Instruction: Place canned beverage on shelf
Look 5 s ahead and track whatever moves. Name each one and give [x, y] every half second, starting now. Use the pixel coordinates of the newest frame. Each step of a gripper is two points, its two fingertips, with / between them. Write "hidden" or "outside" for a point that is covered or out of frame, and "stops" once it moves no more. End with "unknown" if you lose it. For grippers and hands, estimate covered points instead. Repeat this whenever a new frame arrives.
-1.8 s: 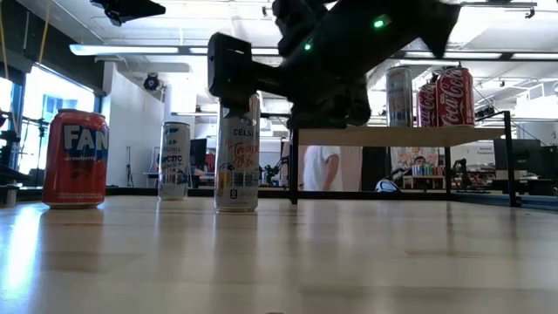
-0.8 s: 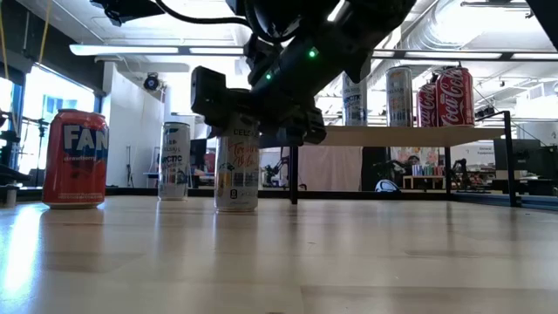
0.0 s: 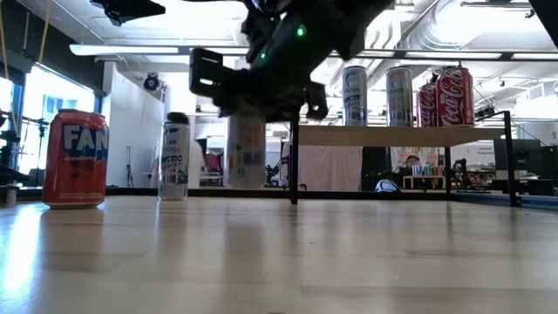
white and orange Celsius can: [246, 136] [292, 74] [350, 71] [403, 75] [414, 80] [413, 85] [413, 88] [412, 90] stops
robot's right gripper: [224, 134]/[253, 140] [272, 75]/[298, 81] [337, 60]/[362, 63] [385, 82]/[411, 85] [394, 86]/[420, 89] [394, 91]/[420, 94] [394, 96]/[420, 98] [395, 98]/[420, 100] [392, 102]/[418, 103] stops

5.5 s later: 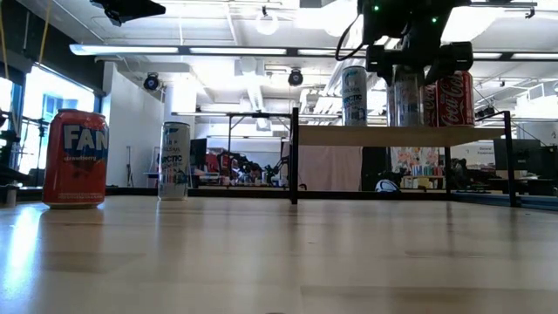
robot's left gripper: [168, 11]/outside [168, 11]/outside [168, 11]/outside [168, 11]/outside [168, 11]/outside [168, 11]/outside [168, 11]/outside [168, 11]/outside [168, 11]/outside [172, 4]/outside [179, 25]/[186, 4]
robot's right gripper: [389, 102]/[421, 104] [385, 105]/[419, 106] [388, 109]/[422, 109] [393, 112]/[428, 112] [391, 114]/[433, 118] [301, 128]/[344, 150] [263, 122]/[309, 137] [311, 81]/[360, 96] [349, 38]/[392, 55] outside/[446, 14] [549, 95]/[554, 106]

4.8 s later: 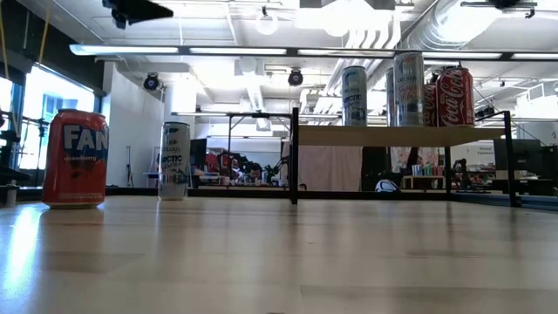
robot's left gripper: [175, 14]/outside [181, 40]/[190, 23] [173, 92]/[188, 75] [174, 99]/[192, 85] [175, 110]/[195, 102] [171, 109]/[193, 102] [165, 112]/[187, 106] [164, 114]/[191, 107] [163, 130]/[192, 124] [160, 145]/[188, 143] [167, 146]/[187, 144]
robot's right gripper: [474, 49]/[491, 69] outside outside outside outside outside outside outside outside outside outside

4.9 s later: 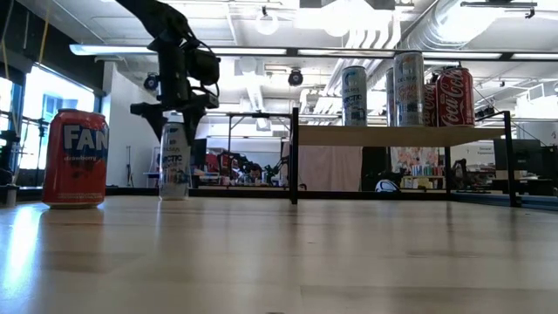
white and blue Celsius can: [175, 161] [178, 135] [193, 91] [214, 75] [258, 74] [272, 80] [286, 103] [301, 125] [312, 143] [310, 145] [304, 154]
robot's left gripper: [165, 146]/[187, 144] [170, 118]/[189, 116] [185, 75]/[202, 68] [198, 65]/[215, 56] [256, 63]/[274, 51] [256, 67]/[273, 55] [274, 86]/[291, 72] [293, 117]/[311, 106] [300, 128]/[318, 118] stops

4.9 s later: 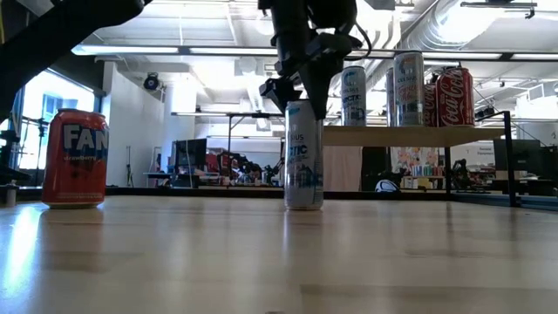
robot's left gripper: [295, 130]/[317, 121] [284, 91]/[305, 79] [231, 5]/outside [122, 15]/outside [99, 57]/[113, 49] [90, 62]/[100, 49] [85, 64]/[95, 48] stops
robot's right gripper: outside outside outside outside outside outside [418, 11]/[468, 72] [296, 72]/[350, 103] [260, 86]/[304, 110] [265, 108]/[309, 126] [254, 103]/[301, 125]

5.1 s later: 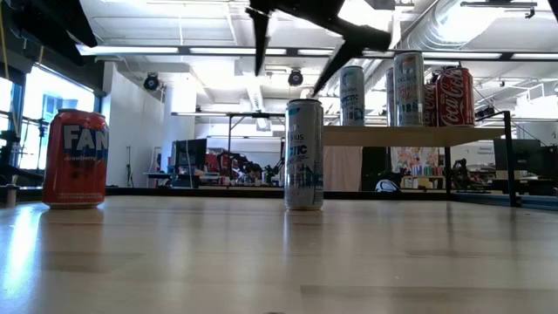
white and blue Celsius can: [304, 154] [304, 154] [304, 154] [304, 154] [306, 154] [299, 154] stops
robot's right gripper: [259, 107]/[308, 126] [272, 111]/[320, 125] [279, 126]/[325, 135] [280, 129]/[322, 137] [289, 138]/[319, 143] [280, 137]/[312, 143] [277, 134]/[308, 142] [271, 129]/[303, 137] [266, 125]/[314, 136] [264, 96]/[321, 115] [249, 147]/[306, 162]

